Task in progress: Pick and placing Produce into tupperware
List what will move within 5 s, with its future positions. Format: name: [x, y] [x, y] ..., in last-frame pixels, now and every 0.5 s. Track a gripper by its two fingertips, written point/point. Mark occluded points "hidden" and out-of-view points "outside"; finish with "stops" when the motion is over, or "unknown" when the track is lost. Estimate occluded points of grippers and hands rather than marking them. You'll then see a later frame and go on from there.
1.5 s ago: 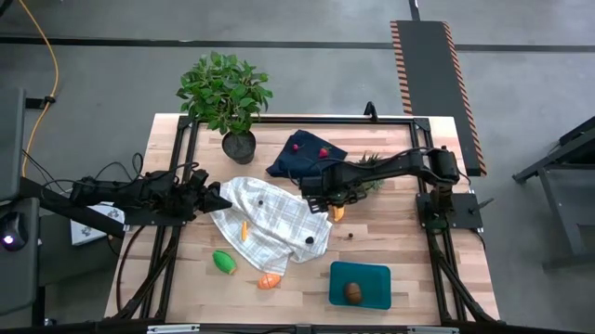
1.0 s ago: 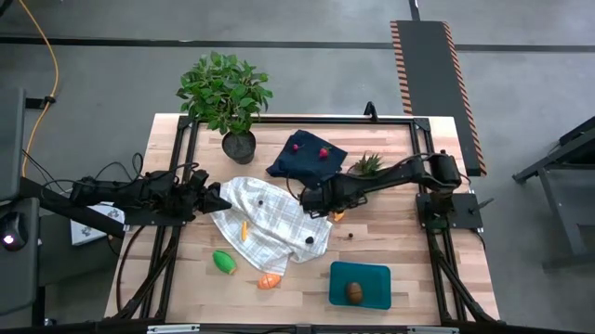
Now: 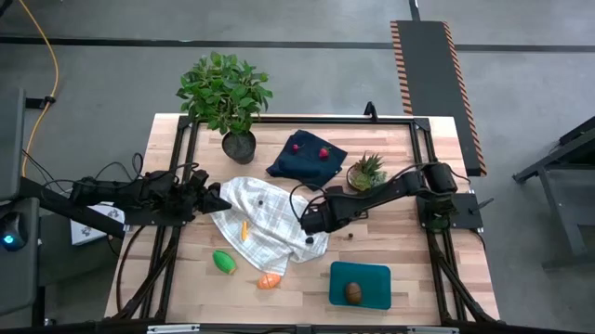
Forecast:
robot's right gripper: [329, 211]/[344, 210] [332, 210]/[347, 208] [342, 200]/[358, 196] [346, 213]/[361, 212] [334, 215]/[347, 213] [330, 207]/[344, 205] [331, 208]/[344, 206] [328, 210]/[341, 208] [329, 209]/[341, 207] [330, 209]/[338, 208] [324, 205]/[332, 204]

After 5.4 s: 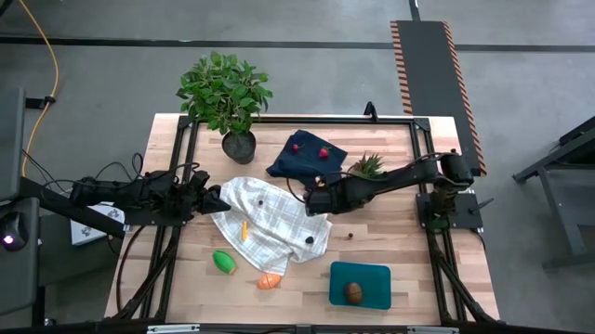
yellow banana: hidden hidden hidden [341, 212] [356, 252] [368, 279] [364, 281] [360, 284] [358, 282] stops
robot's right gripper: [323, 192]/[331, 191] [325, 185]/[333, 182] [333, 185]/[341, 182] [340, 221]/[348, 217] [358, 260]/[365, 254] [376, 291]/[382, 283] [364, 294]/[371, 287] [362, 294]/[369, 288] [362, 286]/[369, 280] [358, 287]/[365, 281] [357, 287]/[364, 281]

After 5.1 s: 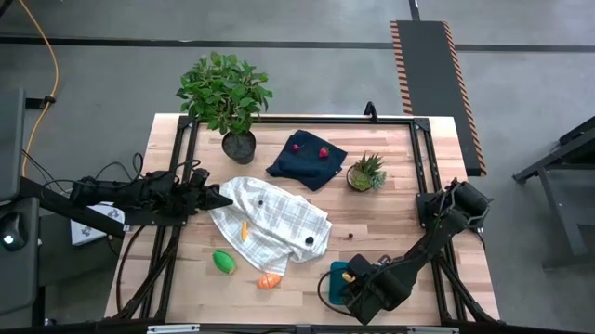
robot's right gripper: [356, 287]/[364, 279] [352, 283]/[362, 274] [342, 261]/[351, 251] [318, 254]/[325, 243] [319, 213]/[325, 199] [365, 207]/[367, 193] [389, 198]/[386, 185] [364, 188]/[367, 175] [357, 176]/[359, 166] [361, 194]/[363, 183] [363, 203]/[365, 191]

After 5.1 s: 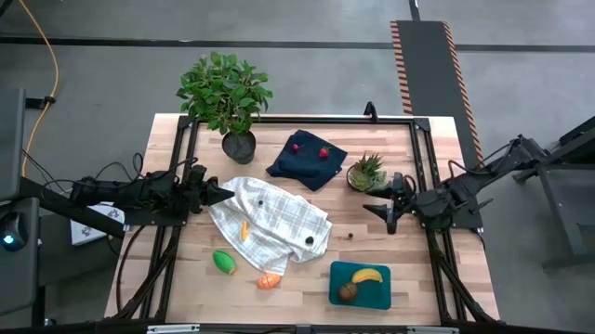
robot's right gripper: [362, 206]/[365, 194] [361, 218]/[362, 207] [364, 225]/[366, 214] [364, 229]/[367, 218] [362, 228]/[367, 218] [361, 233]/[365, 222] [361, 235]/[365, 224] [349, 241]/[353, 231] [347, 236]/[355, 228] stops

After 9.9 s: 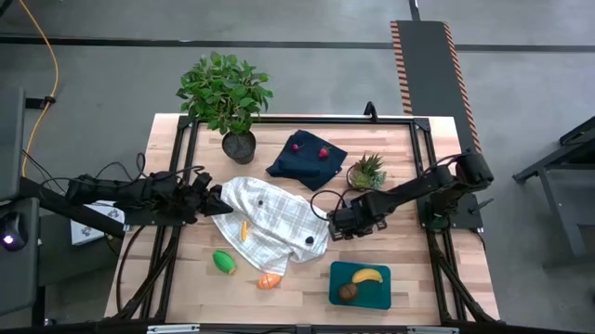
robot's right gripper: [348, 235]/[354, 234] [348, 235]/[355, 234] [347, 235]/[354, 234] [347, 236]/[353, 234] [347, 237]/[353, 235] [349, 236]/[353, 235] [349, 236]/[352, 235] [343, 234]/[346, 233] [333, 232]/[336, 231] [334, 238]/[337, 237] [346, 267]/[349, 265]

